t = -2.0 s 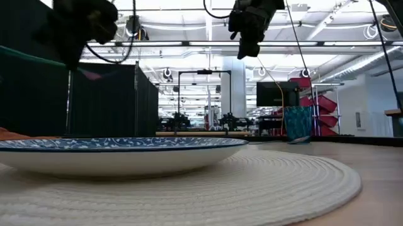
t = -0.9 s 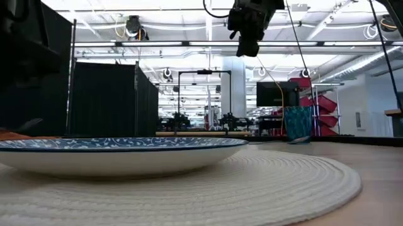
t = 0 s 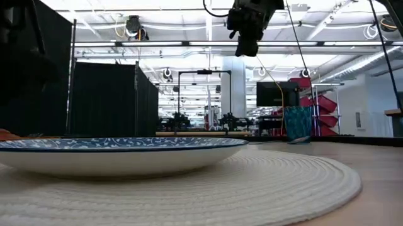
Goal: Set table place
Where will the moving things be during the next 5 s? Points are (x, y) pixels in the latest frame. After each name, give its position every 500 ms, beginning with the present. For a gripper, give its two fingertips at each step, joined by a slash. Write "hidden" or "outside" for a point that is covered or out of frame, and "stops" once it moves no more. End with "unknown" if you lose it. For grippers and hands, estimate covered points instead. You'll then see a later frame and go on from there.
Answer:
left gripper: (0, 131)/(9, 129) (87, 52)/(96, 44) (124, 45)/(130, 38) (155, 42)/(158, 36) (156, 53)/(160, 48) (157, 53)/(162, 48) (158, 53)/(163, 47) stops
right gripper: (236, 56)/(239, 56) (239, 58)/(242, 58) (250, 70)/(253, 70) (255, 84)/(256, 83) (235, 108)/(231, 105) (216, 125)/(214, 122) (217, 134)/(214, 131) (220, 139)/(216, 136) (221, 142)/(217, 139) (229, 143)/(225, 141) (251, 145)/(248, 144)

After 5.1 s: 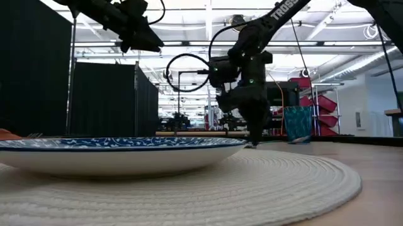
metal table knife: (237, 146) (248, 148) stops
left gripper: (160, 51)/(164, 45) (159, 49)/(164, 43) (159, 48)/(164, 41) (157, 41)/(161, 35) (157, 42)/(161, 35) (157, 42)/(161, 35) (157, 42)/(161, 35) (157, 42)/(161, 35) (157, 42)/(161, 36) (160, 44)/(164, 37) (160, 47)/(164, 40)
right gripper: (256, 146)/(253, 144) (283, 146)/(280, 144) (298, 119)/(295, 117) (251, 114)/(249, 112) (243, 115)/(241, 113) (235, 114)/(233, 112) (224, 110)/(221, 108) (210, 104)/(208, 102) (199, 98)/(197, 95) (194, 94)/(191, 91) (196, 95)/(194, 92)

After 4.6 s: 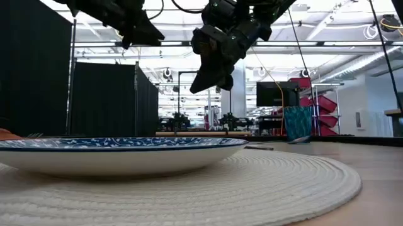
metal table knife: (248, 148) (248, 148) (248, 148) (248, 148) (248, 148) (248, 148) (248, 148) (248, 148) (248, 148) (248, 148) (258, 148)
left gripper: (161, 45)/(165, 38) (160, 47)/(164, 40) (159, 50)/(162, 43) (155, 53)/(158, 45) (146, 54)/(149, 47) stops
right gripper: (193, 94)/(190, 90) (197, 95)/(195, 93) (201, 97)/(199, 95) (210, 109)/(208, 106) (227, 135)/(225, 132) (227, 139)/(225, 136) (229, 140)/(227, 137) (237, 139)/(235, 137) (239, 143)/(237, 140) (242, 144)/(240, 142) (253, 145)/(250, 143)

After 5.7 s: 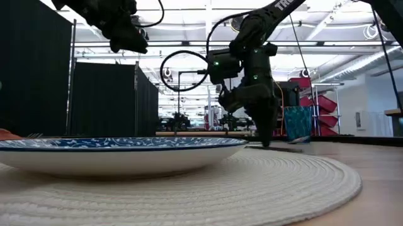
metal table knife: (271, 149) (298, 153) (325, 157) (351, 161) (354, 161) stops
left gripper: (146, 53)/(148, 46) (143, 52)/(145, 46) (140, 52)/(142, 46) (137, 51)/(139, 46) (137, 51)/(139, 46) (137, 52)/(139, 47) stops
right gripper: (267, 147)/(264, 146) (299, 151)/(296, 150) (330, 155)/(327, 154) (362, 159)/(358, 158) (374, 148)/(365, 144) (354, 134)/(344, 129) (286, 116)/(281, 112) (275, 121)/(271, 118) (280, 132)/(275, 130) (281, 137)/(277, 135) (280, 140)/(276, 138)

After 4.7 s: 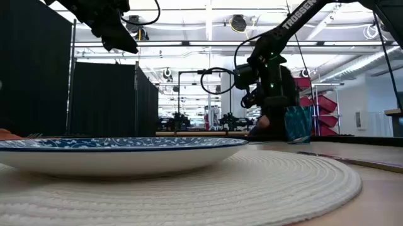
shiny metal spoon: (283, 141) (283, 141) (283, 141) (284, 141) (285, 141) (282, 127) (293, 94) (363, 81) (394, 114) (390, 136) (387, 142)
left gripper: (135, 54)/(138, 50) (135, 54)/(138, 50) (135, 54)/(138, 50) (135, 54)/(137, 50) (133, 55)/(135, 50) (133, 55)/(135, 50) (136, 53)/(138, 47) (144, 44)/(147, 35) (149, 37)/(152, 26) (152, 32)/(154, 22) (151, 33)/(154, 23)
right gripper: (280, 138)/(276, 136) (280, 142)/(276, 140) (280, 143)/(277, 141) (279, 143)/(277, 142) (279, 144)/(276, 142) (275, 130)/(273, 128) (284, 94)/(281, 93) (353, 68)/(349, 67) outside outside outside

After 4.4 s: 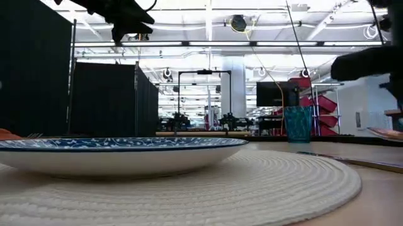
shiny metal spoon: (390, 135) (388, 141) (385, 147) (381, 151) stops
left gripper: (152, 32)/(154, 22) (152, 33)/(154, 22) (151, 33)/(153, 23) (151, 32)/(153, 23) (152, 30)/(153, 20) (152, 27)/(151, 16) (150, 28)/(149, 17) (149, 30)/(147, 19) (147, 31)/(144, 21) stops
right gripper: outside outside outside (385, 131)/(402, 134) (398, 115)/(402, 115) (402, 122)/(402, 124) (402, 127)/(402, 130) (402, 131)/(402, 134) (402, 135)/(402, 138) (402, 144)/(402, 146) (402, 151)/(402, 154)

